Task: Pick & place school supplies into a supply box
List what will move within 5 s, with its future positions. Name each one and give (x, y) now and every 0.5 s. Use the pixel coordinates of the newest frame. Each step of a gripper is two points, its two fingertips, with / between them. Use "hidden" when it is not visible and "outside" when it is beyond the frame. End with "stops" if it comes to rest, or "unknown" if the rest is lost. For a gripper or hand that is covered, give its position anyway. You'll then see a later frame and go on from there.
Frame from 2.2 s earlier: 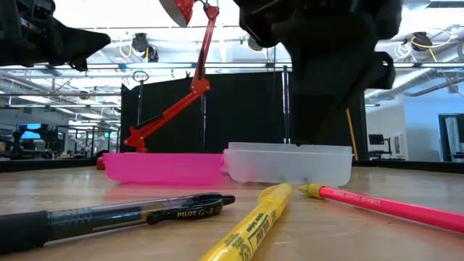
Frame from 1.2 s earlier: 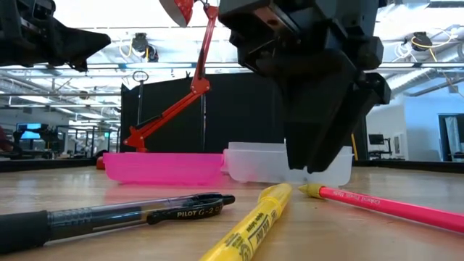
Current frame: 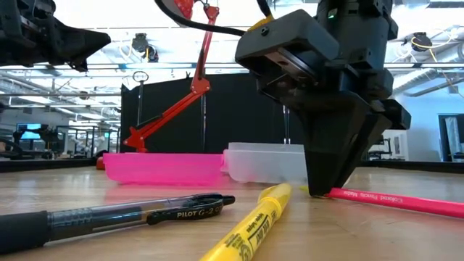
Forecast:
pink colored pencil: (393, 201) (350, 87) (301, 30) (287, 122) hidden hidden hidden hidden hidden hidden hidden
robot's left gripper: (110, 38)/(108, 36) (109, 36)/(108, 35) (109, 36)/(107, 34) (109, 36)/(107, 34) (110, 35)/(108, 33) (109, 34)/(108, 32) (109, 34)/(107, 32) (108, 28)/(106, 26) (112, 63)/(110, 61) (112, 87)/(110, 85) (119, 94)/(118, 92)
robot's right gripper: outside (328, 143)/(330, 145) (231, 43)/(232, 45) (264, 131)/(265, 132) (285, 154)/(286, 154) (286, 155)/(292, 157) (281, 147)/(293, 153) (276, 80)/(279, 85) (273, 56)/(272, 59) (301, 28)/(300, 28) (333, 47)/(333, 47)

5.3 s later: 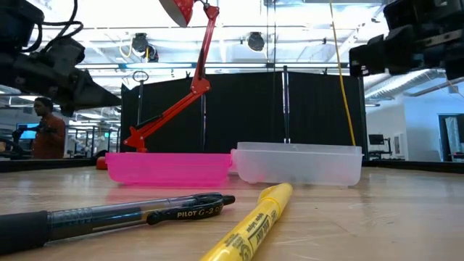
black gel pen: (105, 218) (105, 218) (105, 218) (105, 218) (105, 218) (105, 218) (105, 218) (110, 214) (104, 212) (164, 80) (321, 67)
robot's left gripper: (122, 103)/(122, 103) (139, 53)/(139, 53) outside outside (37, 125)/(38, 116) (46, 153)/(29, 133) (20, 223)/outside outside (5, 257)/outside (168, 97)/(177, 92) (323, 69)/(329, 65)
robot's right gripper: (351, 53)/(351, 53) (358, 49)/(358, 49) (362, 61)/(362, 61) (377, 43)/(377, 43) (376, 41)/(376, 41) (376, 43)/(376, 43) (373, 47)/(373, 47) (368, 55)/(368, 55) (371, 61)/(371, 61) stops

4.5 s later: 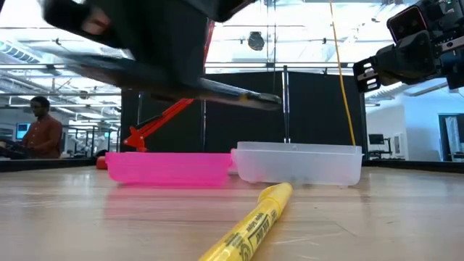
black gel pen: (164, 80) (321, 67) (262, 9) (261, 41) (282, 85) hidden hidden hidden hidden hidden hidden
robot's left gripper: (168, 97)/(177, 92) (323, 69)/(329, 65) (267, 18)/(271, 15) (248, 31)/(252, 29) (286, 83)/(291, 81) (282, 133)/(287, 131) (279, 159)/(284, 158) (272, 170)/(290, 166) (270, 99)/(291, 88) outside outside
robot's right gripper: (370, 60)/(370, 61) (371, 63)/(371, 63) (374, 69)/(374, 69) (373, 64)/(373, 64) (372, 63)/(372, 63) (373, 64)/(373, 64) (372, 64)/(372, 64) (373, 65)/(373, 65) (373, 65)/(373, 65) (374, 70)/(374, 70) (371, 62)/(371, 62)

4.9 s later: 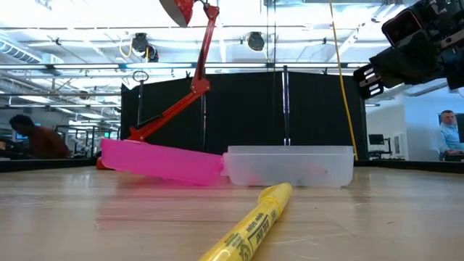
robot's left gripper: outside (171, 4)/(171, 4) (137, 76)/(137, 76) (145, 67)/(145, 67) (149, 79)/(148, 79) stops
robot's right gripper: (371, 62)/(371, 62) (355, 53)/(355, 53) (335, 75)/(335, 75) (325, 114)/(325, 114) (298, 131)/(298, 131) (299, 156)/(299, 156) (294, 155)/(294, 155) (293, 167)/(293, 167) (294, 173)/(294, 173) (288, 154)/(288, 154) (270, 66)/(270, 66)

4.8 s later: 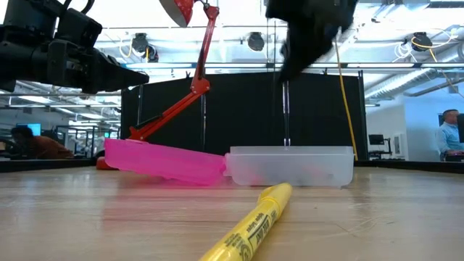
yellow highlighter: (251, 228) (251, 228) (251, 228) (251, 228) (251, 228) (254, 229) (259, 202) (248, 137) (258, 114) hidden hidden
robot's left gripper: (150, 78)/(148, 77) (150, 76)/(148, 76) (150, 77)/(148, 77) (149, 79)/(148, 78) (149, 83)/(147, 83) (147, 90)/(146, 90) (147, 93)/(145, 93) (147, 93)/(145, 93) (146, 96)/(145, 96) (142, 111)/(140, 112) (141, 112)/(139, 113)
robot's right gripper: (276, 98)/(276, 98) (268, 87)/(268, 87) (218, 118)/(218, 118) (293, 145)/(257, 137) (292, 173)/(230, 159) (301, 260)/(233, 241) outside (261, 132)/(255, 131) (268, 92)/(263, 91) (271, 138)/(268, 137) (268, 168)/(265, 167)

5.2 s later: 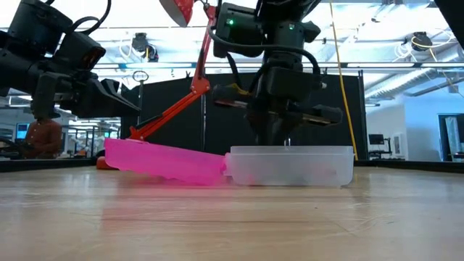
robot's left gripper: (141, 112)/(139, 113) (141, 112)/(139, 113) (141, 112)/(140, 112) (142, 111)/(140, 112) (141, 112)/(140, 112) (141, 112)/(140, 112) (143, 107)/(142, 106) (132, 52)/(132, 52) (114, 49)/(114, 49) (100, 46)/(100, 46) (93, 52)/(93, 52)
robot's right gripper: (269, 173)/(265, 172) (272, 158)/(256, 155) (247, 80)/(245, 79) (283, 129)/(283, 129) (298, 152)/(298, 152) (298, 173)/(298, 173) (285, 104)/(285, 104) (327, 12)/(327, 12) (356, 21)/(356, 21) (354, 49)/(354, 49) (352, 56)/(352, 56)

